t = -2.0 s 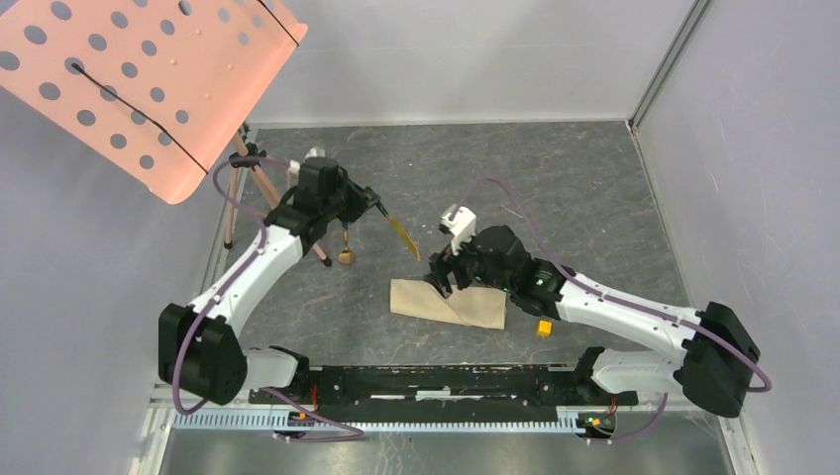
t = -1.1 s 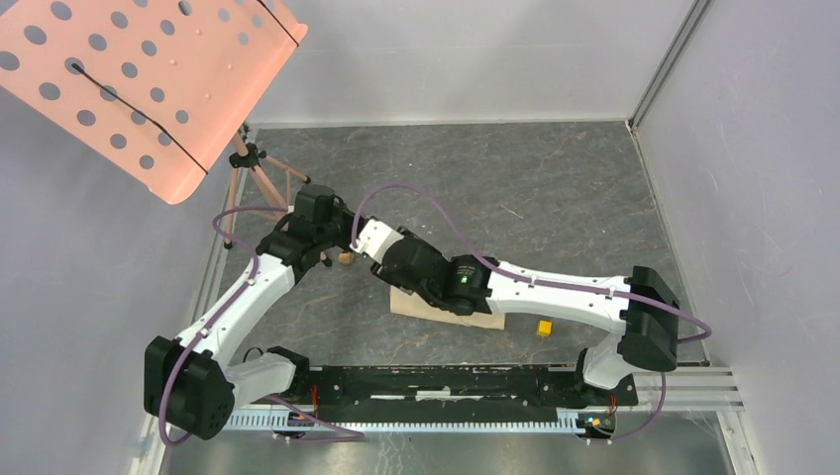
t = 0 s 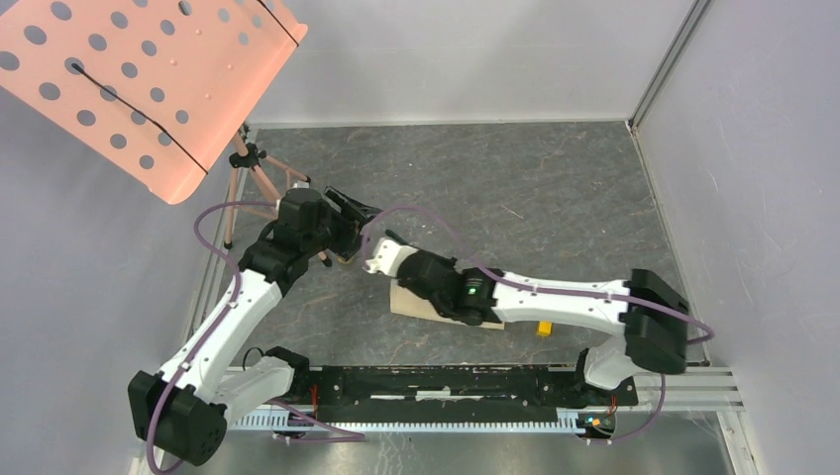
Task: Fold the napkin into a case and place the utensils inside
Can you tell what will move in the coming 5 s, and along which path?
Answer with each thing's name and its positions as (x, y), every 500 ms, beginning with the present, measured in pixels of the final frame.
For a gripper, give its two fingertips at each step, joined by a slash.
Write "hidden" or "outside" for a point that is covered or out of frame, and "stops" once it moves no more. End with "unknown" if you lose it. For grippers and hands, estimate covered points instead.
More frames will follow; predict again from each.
gold knife with green handle: hidden (483, 268) (477, 292) (469, 300) (462, 300) hidden hidden hidden (450, 297) stops
robot's left gripper: (368, 236)/(380, 212) (384, 262)/(402, 250) (387, 289)/(400, 284) (390, 291)/(395, 289) (391, 292)/(395, 290) (392, 291)/(395, 291) (392, 291)/(394, 290) (381, 284)/(388, 282) (348, 237)/(377, 228) (337, 218)/(363, 214) (338, 213)/(349, 210)
robot's right gripper: (428, 257)/(430, 253) (497, 273)/(498, 269) (490, 295)/(490, 291) (481, 304)/(481, 300) (465, 302)/(465, 298) (452, 296)/(452, 292) (451, 297)/(451, 291) (451, 302)/(455, 278) (468, 272)/(492, 241) (480, 279)/(509, 252) (480, 281)/(509, 254)

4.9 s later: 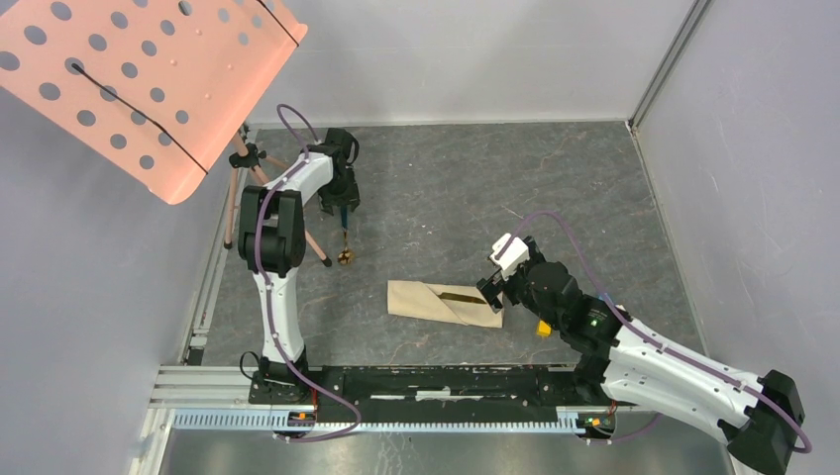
gold spoon with green handle: (345, 234) (352, 239) (383, 245) (412, 246) (414, 243) (413, 246) (417, 248) (457, 256) (487, 286) (489, 298) (482, 312)
robot's left gripper: (334, 213)/(351, 210) (346, 218)/(346, 218) (380, 216)/(380, 216) (391, 216)/(391, 216) (388, 221)/(388, 221) (387, 222)/(387, 222) (387, 227)/(387, 227) (373, 251)/(387, 229) (371, 295)/(389, 285) (379, 307)/(395, 300) (383, 309)/(392, 304)
robot's right gripper: (480, 281)/(508, 254) (477, 288)/(504, 260) (430, 283)/(457, 265) (418, 279)/(439, 266) (428, 269)/(441, 263) (430, 264)/(448, 257) (439, 259)/(441, 258) (484, 251)/(484, 251) (520, 290)/(520, 290) (523, 297)/(523, 297) (515, 315)/(515, 315)

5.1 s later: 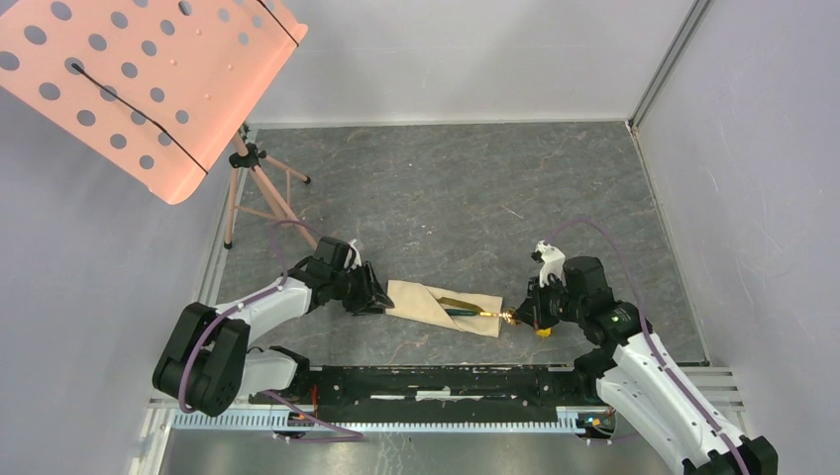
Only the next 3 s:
gold spoon with green handle: (480, 314) (470, 316) (456, 318) (452, 316) (447, 315) (451, 314) (459, 314)
robot's right gripper: (512, 315)/(512, 315) (499, 320)/(499, 320) (483, 323)/(483, 323) (483, 314)/(483, 314) (474, 320)/(475, 320) (471, 321)/(479, 320) (479, 320)/(503, 312)

